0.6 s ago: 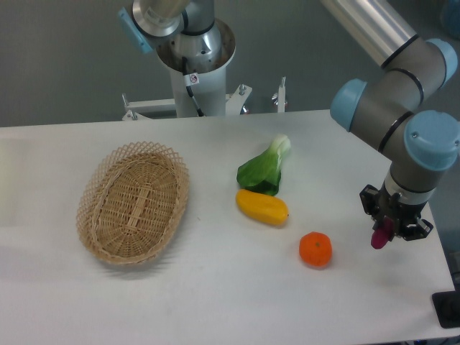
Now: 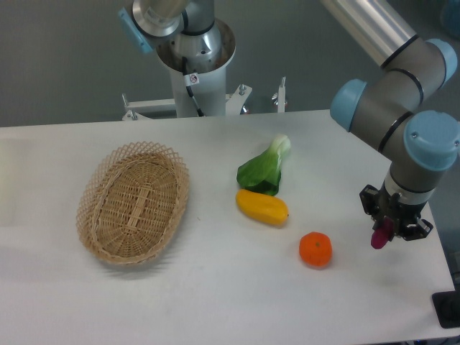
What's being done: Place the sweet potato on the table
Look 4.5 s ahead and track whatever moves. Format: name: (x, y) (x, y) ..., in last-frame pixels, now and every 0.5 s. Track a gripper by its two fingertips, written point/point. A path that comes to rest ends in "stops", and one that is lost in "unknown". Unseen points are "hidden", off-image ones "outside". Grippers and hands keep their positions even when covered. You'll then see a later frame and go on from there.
purple sweet potato: (390, 228) (371, 224) (338, 212) (287, 190) (257, 179) (239, 175) (220, 170) (214, 168) stops
gripper: (388, 234)/(379, 228) (384, 234)/(375, 228) (337, 216)/(329, 210) (273, 193)/(267, 186) (249, 176)/(244, 170) (227, 162)/(222, 155) (224, 167)/(211, 149) (232, 175)/(213, 147) (264, 193)/(241, 166) (323, 212)/(293, 186)

